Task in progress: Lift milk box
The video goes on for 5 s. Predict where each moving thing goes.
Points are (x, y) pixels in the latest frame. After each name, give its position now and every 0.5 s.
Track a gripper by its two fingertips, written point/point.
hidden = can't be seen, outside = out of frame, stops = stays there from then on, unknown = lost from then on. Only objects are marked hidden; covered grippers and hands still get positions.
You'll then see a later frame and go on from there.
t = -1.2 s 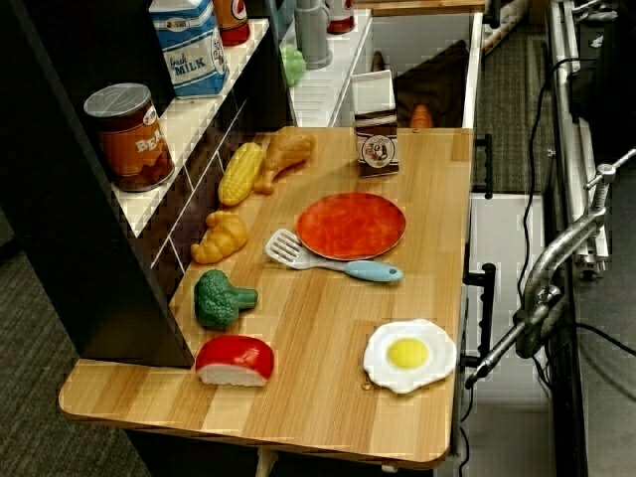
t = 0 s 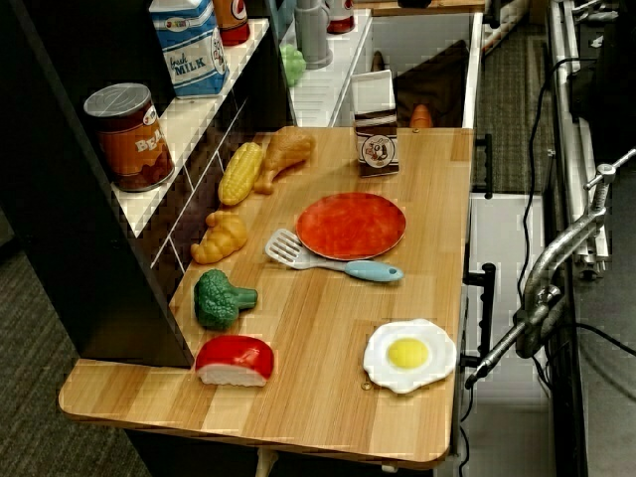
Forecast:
brown and white milk carton: (376, 125) (376, 125) (376, 125) (376, 125) (376, 125) (376, 125) (374, 125) (374, 123) (383, 118) (384, 101) (380, 78)
black robot gripper: (414, 7)/(411, 0) (409, 33)/(406, 21) (403, 60)/(400, 41) (398, 83)/(395, 60) (393, 94)/(390, 71) (388, 105)/(385, 81) (382, 110)/(380, 90) (379, 112)/(378, 96) (389, 107)/(388, 91) (389, 91)/(388, 75) (383, 66)/(382, 52)

